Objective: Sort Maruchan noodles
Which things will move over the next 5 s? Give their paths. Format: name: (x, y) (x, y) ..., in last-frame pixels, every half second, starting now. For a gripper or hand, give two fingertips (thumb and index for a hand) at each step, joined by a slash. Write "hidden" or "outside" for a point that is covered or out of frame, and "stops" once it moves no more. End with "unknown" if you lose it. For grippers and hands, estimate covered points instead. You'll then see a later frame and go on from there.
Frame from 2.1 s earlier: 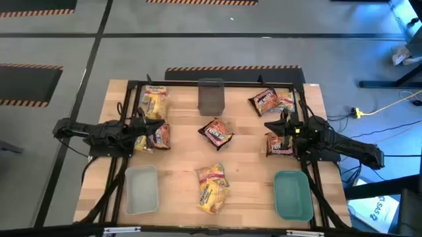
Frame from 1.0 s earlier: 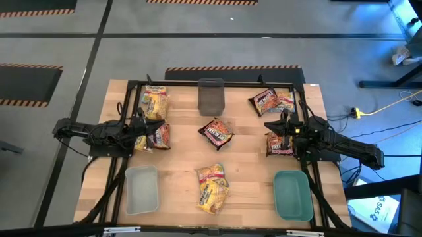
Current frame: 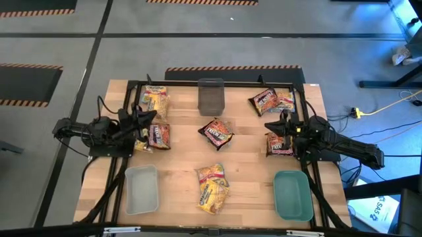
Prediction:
robot's left gripper: (157, 112)/(157, 112) (165, 111)/(165, 111) (192, 119)/(193, 119) (211, 127)/(212, 134) (218, 142)/(216, 150) (218, 139)/(216, 145) (219, 130)/(218, 136) (220, 133)/(220, 134) (221, 134)/(221, 134) (217, 132)/(217, 133) (215, 144)/(215, 145)
robot's right gripper: (265, 125)/(265, 125) (264, 113)/(264, 113) (248, 113)/(248, 112) (245, 116)/(245, 115) (245, 116)/(245, 115) (245, 116)/(245, 115) (245, 116)/(245, 115) (245, 115)/(245, 115) (244, 115)/(244, 114) (242, 123)/(243, 116) (241, 123)/(243, 116)

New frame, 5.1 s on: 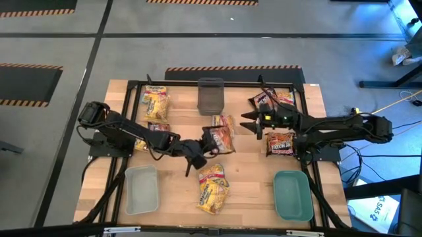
black and red noodle packet: (219, 140) (222, 146) (224, 144) (226, 141) (230, 137) (235, 131) (229, 120) (224, 111) (221, 110) stops
robot's left gripper: (215, 148)/(215, 148) (216, 153)/(216, 153) (216, 149)/(216, 149) (216, 148)/(215, 149) (211, 142)/(209, 146) (207, 134)/(206, 139) (213, 114)/(213, 120) (210, 105)/(212, 112) (216, 103)/(218, 113) (218, 106)/(220, 115) (218, 107)/(219, 112)
robot's right gripper: (239, 123)/(241, 116) (225, 123)/(226, 118) (222, 140)/(220, 136) (221, 140)/(221, 138) (229, 133)/(228, 132) (238, 131)/(237, 129) (229, 118)/(229, 114) (226, 110)/(226, 106) (223, 110)/(223, 106) stops

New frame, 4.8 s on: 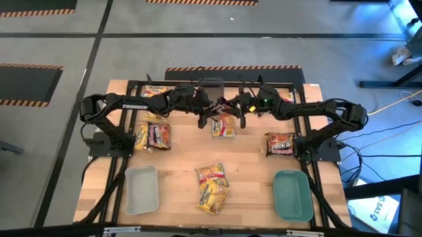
black and red noodle packet: (220, 108) (220, 105) (211, 84) stops
robot's left gripper: (218, 107)/(219, 113) (214, 102)/(215, 106) (204, 82)/(205, 87) (208, 79)/(209, 83) (208, 79)/(208, 84) (212, 80)/(212, 84) (212, 84)/(212, 88) (211, 85)/(211, 89) (210, 81)/(211, 87) stops
robot's right gripper: (221, 110)/(221, 106) (228, 109)/(229, 99) (232, 118)/(233, 107) stops

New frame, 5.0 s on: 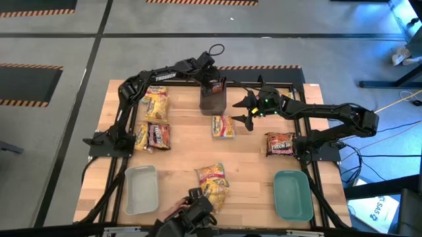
black and red noodle packet: (280, 144) (280, 144) (280, 144) (280, 144) (280, 144) (280, 144) (276, 146) (257, 149) (250, 151) stops
hand on the left: (191, 212)/(185, 199) (191, 215)/(185, 204) (188, 227)/(181, 219) outside outside outside outside outside outside outside outside
robot's left gripper: (211, 80)/(213, 86) (211, 75)/(213, 82) (208, 79)/(210, 85) (208, 106)/(211, 113) (212, 133)/(213, 141) (213, 139)/(213, 147) (213, 139)/(213, 147) (213, 138)/(214, 146) (216, 140)/(216, 148) (226, 145)/(227, 153) (236, 143)/(239, 151)
robot's right gripper: (231, 117)/(233, 107) (231, 118)/(233, 108) (231, 119)/(232, 109) (234, 137)/(234, 126) (251, 137)/(254, 126) (272, 143)/(279, 134) (271, 144)/(279, 137) (248, 151)/(252, 142) (250, 149)/(254, 140) (264, 158)/(268, 148) (260, 160)/(265, 150)

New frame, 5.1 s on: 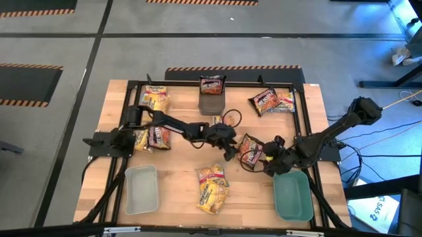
black and red noodle packet: (250, 151) (248, 149) (248, 148) (249, 148) (250, 147) (252, 147) (254, 147) (257, 148) (256, 147) (246, 137) (227, 113)
robot's left gripper: (238, 144)/(241, 152) (240, 146)/(243, 152) (241, 144)/(243, 149) (241, 144)/(243, 148) (243, 143)/(244, 148) (246, 140)/(247, 146) (247, 141)/(248, 147) (250, 142)/(250, 148) (246, 142)/(247, 148) (218, 140)/(218, 147) (200, 136)/(201, 142)
robot's right gripper: (258, 160)/(262, 150) (254, 156)/(258, 145) (254, 154)/(258, 143) (255, 156)/(259, 145) (260, 161)/(264, 152) (258, 159)/(262, 150) (256, 162)/(259, 152) (253, 156)/(257, 146) (255, 152)/(256, 148) (245, 145)/(246, 142) (228, 112)/(229, 107)

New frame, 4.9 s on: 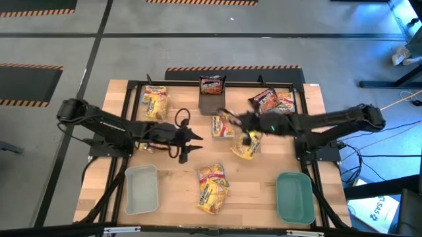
black and red noodle packet: (229, 117) (217, 95) (213, 88) (215, 92) (220, 94) (221, 97) (220, 98) stops
dark gray translucent container: (212, 97) (212, 97) (214, 97) (218, 97) (221, 98) (221, 98) stops
hand on the right: outside (237, 234)/(241, 227) (235, 230)/(239, 223) (230, 223)/(234, 216) (231, 225)/(235, 216) (228, 224)/(233, 215) (230, 223)/(233, 211) (228, 221)/(229, 209) (226, 220)/(229, 210) (228, 221)/(229, 210) (224, 220)/(230, 213)
robot's left gripper: (203, 139)/(203, 146) (198, 130)/(199, 137) stops
robot's right gripper: (231, 120)/(233, 116) (221, 89)/(222, 85) (218, 89)/(218, 85) (220, 94)/(220, 91) (224, 94)/(224, 90) (222, 96)/(222, 92) (222, 93)/(221, 83) (218, 93)/(217, 84) (217, 90)/(216, 84) (219, 91)/(217, 81) (217, 87)/(217, 83)

